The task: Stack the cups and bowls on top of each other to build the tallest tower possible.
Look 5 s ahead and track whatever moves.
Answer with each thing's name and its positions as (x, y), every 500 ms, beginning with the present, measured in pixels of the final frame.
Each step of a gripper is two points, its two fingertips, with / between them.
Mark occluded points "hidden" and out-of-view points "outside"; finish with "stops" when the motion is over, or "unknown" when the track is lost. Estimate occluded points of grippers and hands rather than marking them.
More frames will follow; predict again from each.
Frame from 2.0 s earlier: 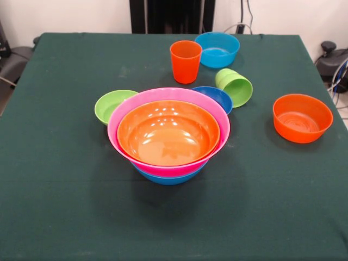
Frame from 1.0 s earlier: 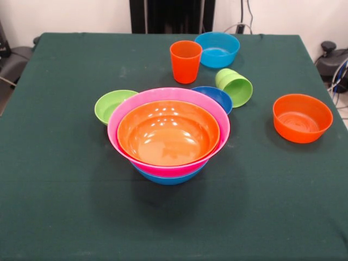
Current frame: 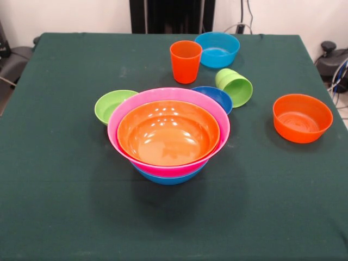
gripper: outside outside outside outside outside/(249, 0) (261, 19)/(242, 19) (253, 31)/(235, 32) (247, 45)/(229, 45) (247, 52)/(228, 52) (232, 50)/(213, 49) (219, 53)/(199, 51)

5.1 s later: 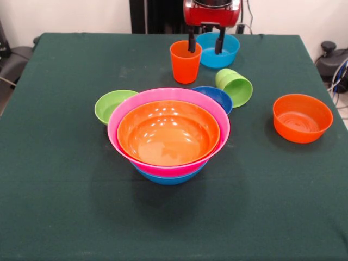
green cup: (234, 88) (234, 88) (235, 88) (242, 85) (253, 77) (258, 70) (259, 69) (258, 69) (257, 71) (256, 73) (255, 75)
gripper: (216, 53)/(197, 52) (213, 57)/(194, 56) (221, 75)/(202, 75) (230, 86)/(212, 86) (236, 77)/(217, 78) (237, 45)/(217, 45) (237, 24)/(217, 25) (244, 16)/(225, 16) (251, 2)/(233, 3) outside outside/(227, 0)

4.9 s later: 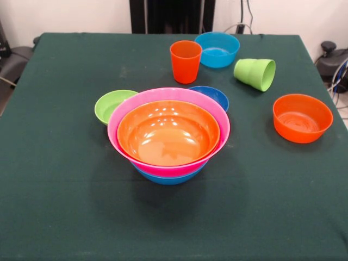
gripper: outside (233, 17)/(216, 18) (228, 42)/(212, 43) (228, 55)/(211, 56) (227, 59)/(211, 60) (224, 42)/(208, 43) (221, 18)/(203, 18) (218, 6)/(200, 6) (216, 1)/(198, 1) (208, 9)/(191, 9) (209, 18)/(193, 18)

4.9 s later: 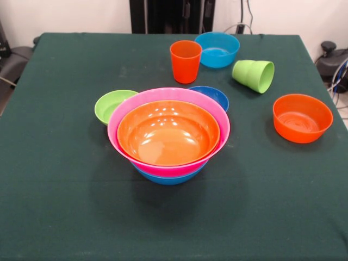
orange cup: (185, 61) (185, 61) (185, 61) (185, 61) (185, 61) (185, 61) (185, 61) (185, 61) (185, 61) (183, 58) (182, 54)
gripper: (208, 16)/(192, 17) (219, 27)/(202, 29) (232, 37)/(216, 39) (233, 42)/(217, 44) (234, 41)/(218, 43) (229, 40)/(213, 41) (226, 37)/(209, 39) (215, 35)/(199, 36) (201, 35)/(185, 36) (198, 37)/(182, 38) (204, 46)/(189, 48)

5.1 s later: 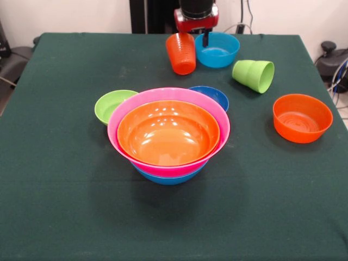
light blue bowl: (217, 50) (223, 50) (225, 50) (226, 50) (226, 50) (227, 50) (228, 50) (228, 51) (228, 52) (229, 52) (230, 48)
orange cup: (182, 53) (187, 55) (179, 55) (156, 52) (145, 51) (131, 51) (118, 52) (103, 54) (78, 60) (71, 62) (74, 61)
gripper: (205, 46)/(190, 49) (211, 50)/(197, 53) (207, 52)/(207, 52) (208, 52)/(208, 52) stops

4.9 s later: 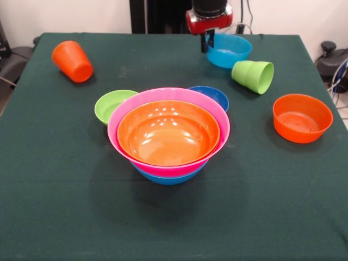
light blue bowl: (228, 51) (235, 40) (252, 10) (268, 0) (271, 0) (256, 0) (238, 12) (231, 31) (238, 50) (245, 69) (239, 81)
green cup: (253, 77) (244, 85) (231, 90) stops
orange cup: (73, 61) (78, 60) (89, 57) (97, 55) (96, 55) (91, 56) (87, 57) stops
gripper: (210, 51)/(210, 51) (217, 34)/(217, 34) (230, 0)/(230, 0) outside outside outside (211, 3)/(211, 3) (204, 26)/(204, 26) (213, 52)/(213, 52) (219, 70)/(219, 70) (211, 81)/(211, 81)

